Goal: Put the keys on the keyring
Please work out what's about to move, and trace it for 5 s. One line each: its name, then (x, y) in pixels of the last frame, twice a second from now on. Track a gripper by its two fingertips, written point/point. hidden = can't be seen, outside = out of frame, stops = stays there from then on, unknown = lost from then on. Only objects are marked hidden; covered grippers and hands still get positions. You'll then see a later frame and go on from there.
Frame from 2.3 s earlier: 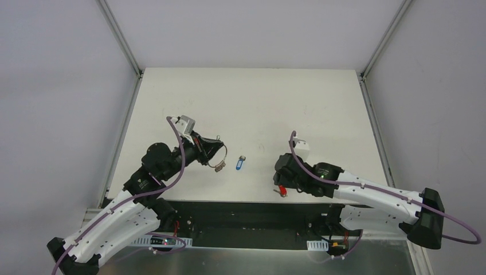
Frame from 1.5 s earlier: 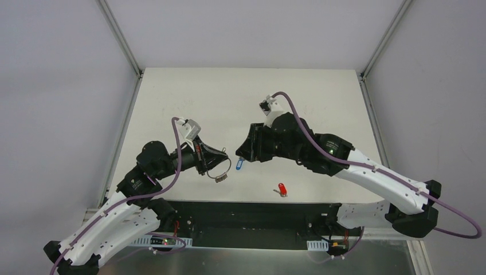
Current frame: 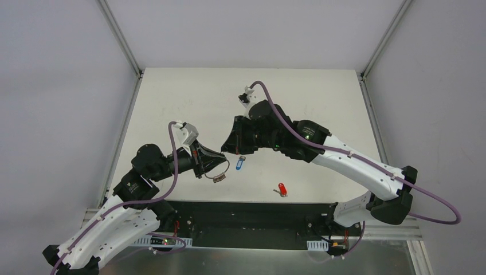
large metal keyring: (217, 167) (217, 167) (218, 167) (220, 166) (222, 165) (221, 155) stops
robot's left gripper: (226, 156)/(226, 157) (226, 156)/(226, 157) (226, 156)/(226, 157) (226, 156)/(226, 157) (221, 155)/(223, 159) (220, 149)/(223, 154) (222, 147)/(224, 153) (224, 147)/(226, 152) (226, 146)/(229, 152) (222, 142)/(225, 148) (221, 142)/(224, 147)
robot's right gripper: (222, 148)/(223, 148) (222, 149)/(223, 149) (221, 150)/(222, 150) (221, 150)/(221, 150) (223, 151)/(223, 151) (224, 140)/(224, 140) (226, 140)/(226, 140) (230, 140)/(230, 140) (226, 140)/(226, 140) stops

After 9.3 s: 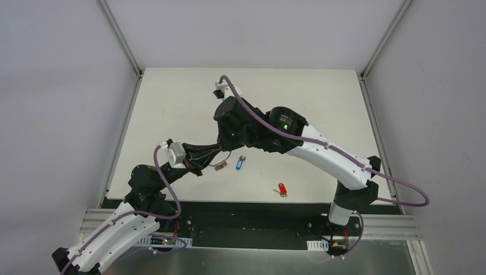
robot's right gripper: (219, 140)/(219, 140) (219, 141)/(219, 141) (219, 141)/(219, 141) (220, 141)/(220, 141) (220, 141)/(220, 141) (219, 142)/(219, 142) (220, 142)/(220, 142) (220, 141)/(220, 141) (220, 141)/(221, 141) (245, 144)/(256, 142) (271, 162)/(283, 163)

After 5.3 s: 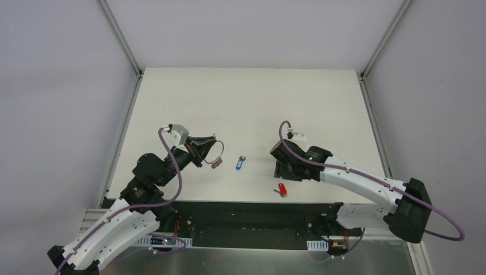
large metal keyring: (214, 152) (213, 149) (216, 150) (216, 150) (215, 149) (216, 150) (219, 157) (221, 162) stops
key with red tag: (282, 191) (282, 191) (282, 191) (282, 191) (280, 189) (271, 186) (250, 184) (237, 177) (229, 171) (225, 168) (224, 167)
robot's left gripper: (214, 137)/(215, 138) (215, 137)/(215, 138) (215, 137)/(215, 138) (214, 137)/(215, 138) (214, 137)/(215, 138) (215, 138)/(216, 139) (219, 146)/(219, 147) (220, 151)/(220, 152) (220, 153)/(221, 154) stops
robot's right gripper: (278, 173)/(289, 175) (282, 187)/(290, 188) (284, 194)/(291, 193) (285, 193)/(289, 193) (286, 194)/(286, 194) (273, 175)/(273, 175) (251, 180)/(251, 180) (239, 171)/(239, 171) (229, 163)/(229, 163) (226, 161)/(226, 161) (225, 159)/(225, 159)

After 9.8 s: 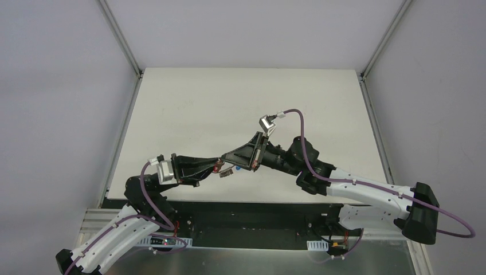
large metal keyring: (223, 166) (222, 164) (225, 159) (229, 154) (233, 150) (232, 149) (229, 148) (225, 149) (228, 147) (243, 141) (231, 159)
key with red tag: (218, 166) (222, 162) (228, 164) (232, 162) (234, 160) (246, 164) (246, 162) (239, 160) (236, 153) (248, 143) (225, 160)
robot's left gripper: (221, 158)/(222, 160) (227, 158)/(227, 160) (224, 154)/(225, 155) (228, 150)/(228, 151) (233, 148)/(234, 148) (232, 145)/(233, 146) (228, 143)/(229, 144) (225, 145)/(226, 146) (223, 147)/(224, 148) (215, 145)/(216, 146) (212, 144)/(213, 145)
robot's right gripper: (221, 156)/(221, 156) (223, 151)/(223, 151) (232, 153)/(232, 153) (253, 157)/(253, 157) (265, 159)/(270, 160) (258, 151)/(265, 155) (234, 138)/(242, 145) (219, 135)/(226, 142) (219, 137)/(219, 137) (240, 132)/(240, 132) (220, 154)/(220, 154)

